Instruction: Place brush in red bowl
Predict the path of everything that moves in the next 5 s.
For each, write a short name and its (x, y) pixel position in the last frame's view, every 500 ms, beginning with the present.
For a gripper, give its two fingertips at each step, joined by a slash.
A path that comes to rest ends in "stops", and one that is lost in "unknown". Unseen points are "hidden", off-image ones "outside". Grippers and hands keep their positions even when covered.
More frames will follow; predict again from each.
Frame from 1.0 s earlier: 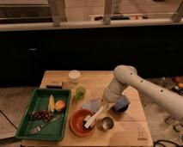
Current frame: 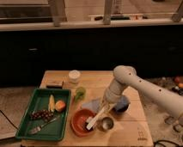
white dish brush with black bristles: (95, 119) (95, 120) (92, 120) (88, 122) (87, 123) (86, 123) (89, 122) (93, 119) stops
red bowl: (84, 122) (85, 123) (85, 123) (85, 124) (85, 125) (86, 125) (87, 123) (89, 121) stops
robot's right gripper: (105, 113)/(100, 109) (104, 113)/(101, 110) (100, 112)/(99, 111) (96, 112)/(95, 112) (94, 114)/(93, 113) (97, 117)/(87, 110) (101, 119)/(84, 106) (101, 118)/(84, 105) stops

